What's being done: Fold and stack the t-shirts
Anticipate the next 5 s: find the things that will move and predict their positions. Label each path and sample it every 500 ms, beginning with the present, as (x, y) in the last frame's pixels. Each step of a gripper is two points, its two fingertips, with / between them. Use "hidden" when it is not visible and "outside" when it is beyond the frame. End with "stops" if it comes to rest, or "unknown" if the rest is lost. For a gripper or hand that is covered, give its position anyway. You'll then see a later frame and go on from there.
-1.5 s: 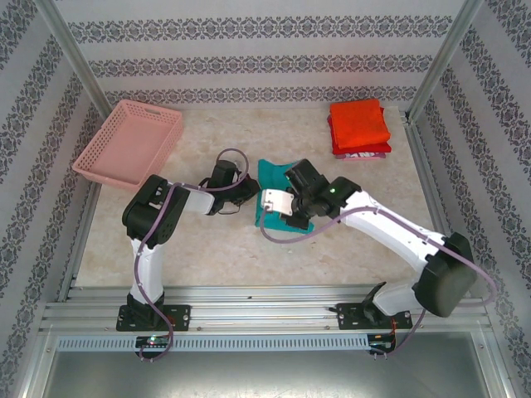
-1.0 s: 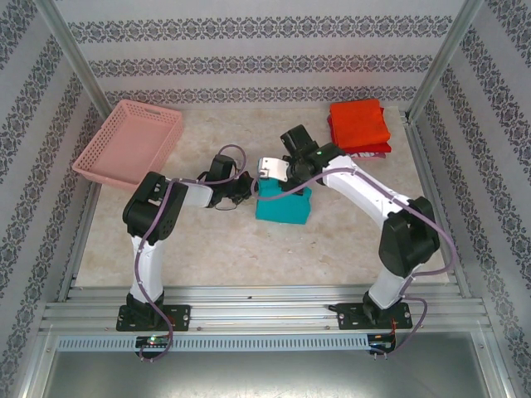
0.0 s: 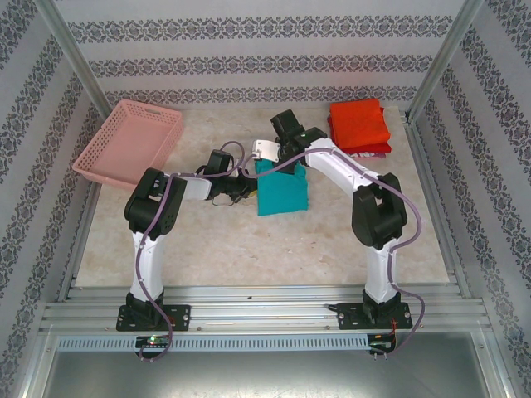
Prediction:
teal t-shirt: (281, 187) (279, 185) (276, 183) (267, 186) (265, 187) (263, 194) (261, 196) stops
robot's left gripper: (259, 189)/(259, 189) (259, 189)/(259, 189) (257, 189)/(257, 189) (241, 195)/(243, 193) (222, 198)/(234, 186) (223, 197)/(238, 184) (232, 187)/(247, 178) (237, 189)/(246, 184) (241, 189)/(245, 186) stops
robot's right gripper: (278, 161)/(278, 161) (271, 157)/(271, 157) (265, 166)/(268, 151) (274, 148)/(291, 135) (276, 167)/(288, 167) (270, 194)/(284, 197) (283, 173)/(295, 178) (275, 172)/(278, 174) (265, 175)/(266, 175) (275, 175)/(288, 181) (266, 191)/(277, 196)

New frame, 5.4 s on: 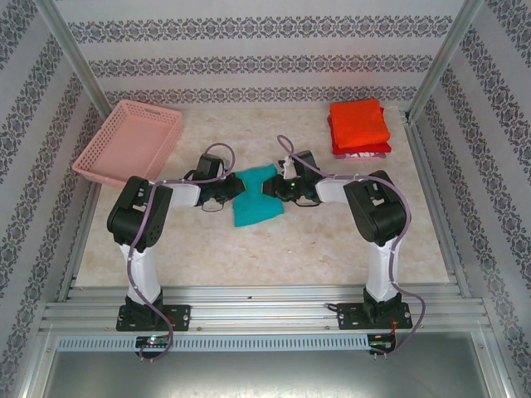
teal t-shirt: (257, 196) (269, 192) (313, 153) (323, 128) (334, 121) (314, 153) (314, 166) (315, 174) stops
robot's left gripper: (243, 189)/(244, 189) (225, 188)/(246, 180) (227, 190)/(250, 191) (243, 188)/(265, 196) (243, 188)/(265, 197) (242, 189)/(265, 198) (246, 194)/(267, 202) (255, 184)/(276, 190) (277, 182)/(298, 178) (292, 183)/(301, 182) (297, 184)/(299, 184)
robot's right gripper: (261, 191)/(266, 193) (277, 188)/(278, 188) (317, 148)/(318, 148) (328, 119)/(329, 119) (339, 111)/(340, 111) (318, 148)/(319, 148) (318, 166)/(319, 166) (314, 169)/(330, 173) (329, 173)/(345, 180) (321, 172)/(333, 181) (313, 171)/(320, 179)

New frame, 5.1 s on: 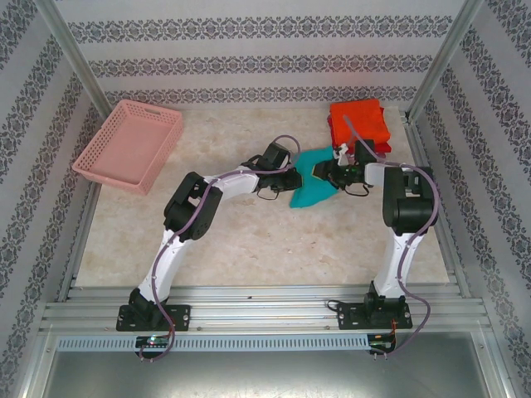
teal t-shirt: (315, 177) (314, 176) (321, 138) (336, 123) (353, 113) (353, 116) (355, 115) (362, 109) (360, 108) (357, 112) (359, 118)
robot's left gripper: (297, 185)/(299, 184) (269, 187)/(292, 185) (248, 188)/(273, 191) (251, 186)/(275, 191) (253, 187)/(276, 199) (254, 188)/(276, 202) stops
robot's right gripper: (311, 174)/(316, 178) (315, 175)/(317, 176) (323, 137)/(325, 137) (344, 108)/(346, 108) (355, 109)/(357, 109) (359, 114)/(361, 114) (360, 112)/(362, 112) (370, 105)/(372, 105) (363, 106)/(364, 106) (361, 107)/(363, 107) (357, 116)/(371, 117)

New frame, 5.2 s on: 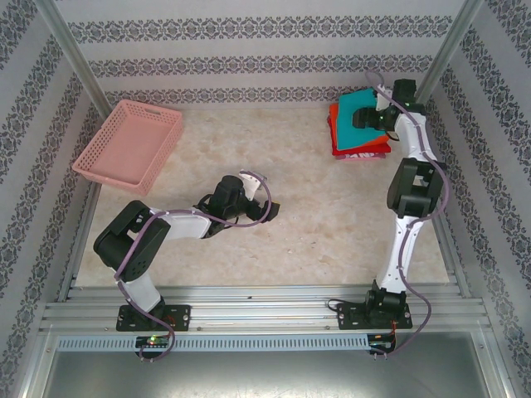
robot's left gripper: (256, 189)/(277, 203) (257, 191)/(278, 204) (257, 193)/(278, 206) (257, 193)/(278, 206) (258, 193)/(279, 206) (259, 192)/(279, 205) (258, 194)/(278, 207) (258, 194)/(278, 207) (253, 190)/(274, 203) (203, 183)/(232, 194) (157, 194)/(187, 196)
robot's right gripper: (358, 120)/(378, 122) (368, 111)/(386, 112) (357, 110)/(380, 110) (351, 123)/(376, 119) (353, 129)/(378, 128) (356, 119)/(381, 121) (362, 110)/(372, 110) (362, 120)/(373, 125) (356, 117)/(379, 125) (338, 178)/(366, 178) (347, 180)/(375, 182)

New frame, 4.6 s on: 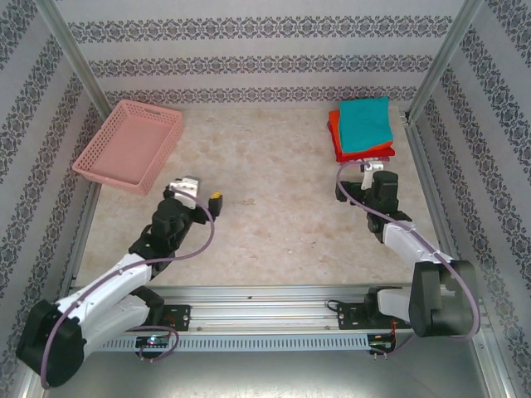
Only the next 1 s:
robot's left gripper: (185, 184)/(216, 192) (156, 195)/(186, 196) (154, 183)/(183, 182)

